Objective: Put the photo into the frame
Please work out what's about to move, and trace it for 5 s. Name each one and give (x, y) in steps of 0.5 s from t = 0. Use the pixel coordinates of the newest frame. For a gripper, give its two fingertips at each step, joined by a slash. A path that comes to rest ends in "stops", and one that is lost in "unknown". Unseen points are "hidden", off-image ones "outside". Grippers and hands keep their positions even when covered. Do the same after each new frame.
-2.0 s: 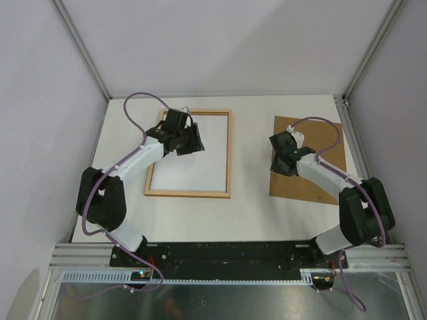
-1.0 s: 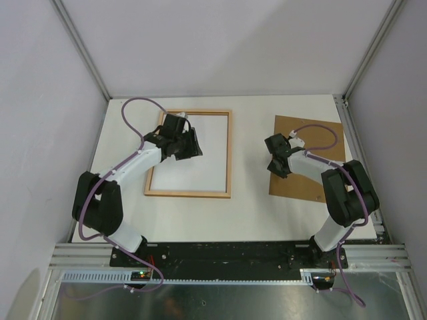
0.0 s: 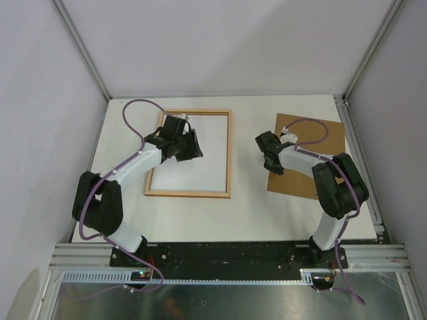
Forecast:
brown backing board: (309, 157) (309, 157) (309, 158) (309, 158) (308, 157) (307, 158) (305, 160) (302, 161) (300, 163) stops
robot's left gripper: (193, 157)/(202, 155) (193, 158)/(202, 155) (193, 158)/(202, 156) (193, 158)/(202, 156) (193, 158)/(202, 155) (200, 160)/(210, 157) (229, 166)/(240, 162) (246, 161)/(257, 157) stops
robot's right gripper: (274, 168)/(278, 170) (270, 175)/(274, 177) (277, 166)/(281, 168) (274, 168)/(278, 170) (274, 167)/(276, 168) (272, 169)/(272, 169) (267, 172)/(267, 172) (266, 172)/(267, 172) (267, 175)/(269, 176) stops

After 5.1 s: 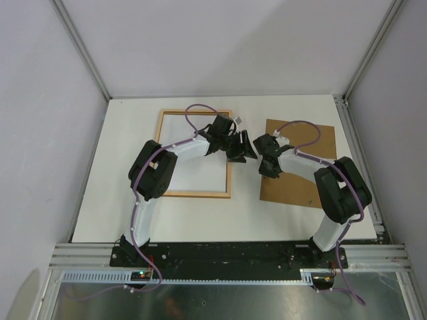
brown backing board: (300, 163) (300, 163) (300, 163) (297, 165) (297, 168) (296, 170) (297, 169) (298, 168) (287, 164) (265, 157) (254, 148)
robot's left gripper: (247, 161)/(257, 158) (247, 162)/(257, 158) (246, 163)/(256, 160) (246, 163)/(257, 160) (248, 167)/(258, 163) (251, 172)/(262, 168) (259, 174)/(269, 168) (268, 172)/(271, 169) (272, 165)/(272, 165) (244, 157)/(244, 157) (223, 142)/(223, 142)
robot's right gripper: (266, 174)/(268, 175) (266, 174)/(267, 175) (265, 174)/(267, 175) (265, 177)/(265, 177) (268, 185)/(268, 185) (269, 187)/(269, 187) (268, 186)/(268, 186) (267, 182)/(267, 182) (261, 166)/(275, 169) (283, 151)/(300, 156) (297, 127)/(310, 138)

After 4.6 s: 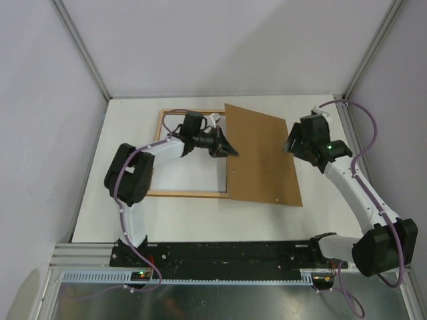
brown backing board: (262, 156) (253, 147) (246, 139) (241, 133) (237, 127) (236, 126) (236, 126) (237, 127) (243, 130) (233, 139) (219, 149)
robot's left gripper: (238, 154)/(238, 154) (223, 142)/(223, 142) (218, 141)/(218, 141) (209, 134)/(209, 134) (204, 129)/(204, 129) (203, 129)/(203, 129) (203, 129)/(203, 129) (202, 133)/(204, 127) (174, 123)/(180, 114) (144, 139)/(146, 137) (145, 153)/(145, 153)
robot's right gripper: (287, 147)/(303, 154) (294, 126)/(306, 136) (284, 124)/(291, 131) (266, 123)/(271, 128) (268, 122)/(265, 129) (267, 128)/(266, 132) (264, 132)/(266, 134) (264, 133)/(264, 133) (271, 131)/(271, 131) (255, 138)/(255, 138) (243, 146)/(243, 146)

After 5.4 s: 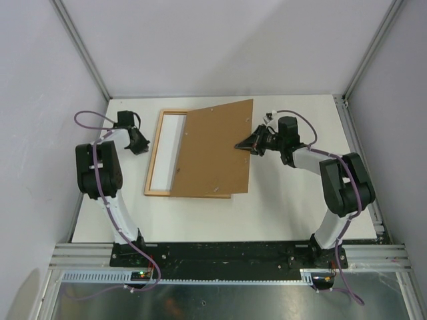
brown backing board: (213, 149) (209, 147) (206, 148) (207, 147) (208, 145) (205, 147) (204, 148) (205, 150) (206, 152) stops
wooden picture frame: (192, 152) (193, 152) (198, 153) (201, 154) (203, 155) (206, 157) (207, 157) (207, 159) (210, 161) stops
white photo sheet: (192, 152) (193, 152) (198, 153) (201, 154) (203, 155) (206, 157) (207, 157) (207, 159) (210, 161) stops
robot's left gripper: (147, 150)/(147, 150) (153, 149)/(153, 149) (158, 149)/(158, 149) (160, 149)/(160, 149) (164, 150)/(164, 150) (167, 151)/(167, 151) (167, 152)/(167, 152) (168, 152)/(168, 152) (169, 152)/(169, 152) (168, 154)/(169, 154) (168, 157)/(173, 154)
robot's right gripper: (236, 146)/(236, 146) (231, 144)/(231, 144) (228, 146)/(228, 146) (229, 145)/(229, 145) (230, 142)/(230, 142) (227, 145)/(227, 145) (227, 147)/(227, 147) (227, 149)/(227, 149) (230, 151)/(230, 151) stops

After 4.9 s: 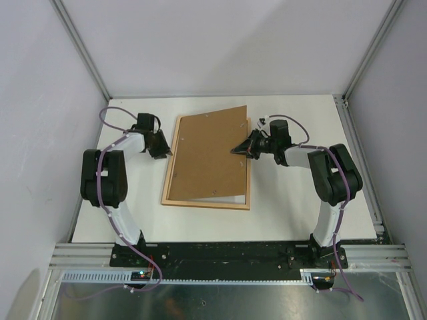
brown backing board: (208, 153) (210, 154) (210, 155) (207, 155) (208, 157) (211, 161) (212, 161) stops
robot's left gripper: (167, 156)/(171, 154) (170, 157)/(172, 157) (171, 156)/(171, 156) (171, 156)/(171, 156) (171, 156)/(171, 156) (172, 155)/(172, 155) (172, 155)/(172, 155) (173, 155)/(173, 155) (174, 157)/(174, 157) (170, 167)/(175, 165) (170, 173)/(174, 172)
robot's right gripper: (232, 152)/(232, 152) (233, 152)/(233, 152) (234, 153)/(234, 153) (230, 153)/(230, 153) (231, 155)/(233, 157) (236, 157)/(245, 163) (243, 153)/(252, 159) (235, 157)/(246, 161) (239, 157)/(250, 161) (246, 162)/(261, 163) (245, 170)/(260, 169)

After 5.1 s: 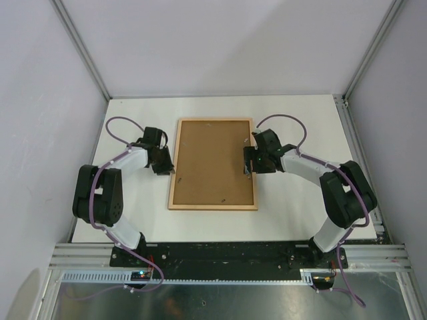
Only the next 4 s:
robot's right gripper: (245, 172)/(260, 171) (246, 174)/(261, 172) (247, 177)/(258, 175) (252, 175)/(255, 174) (251, 175)/(256, 174) (252, 163)/(264, 165) (246, 143)/(259, 146) (247, 134)/(259, 139) (246, 136)/(259, 139)

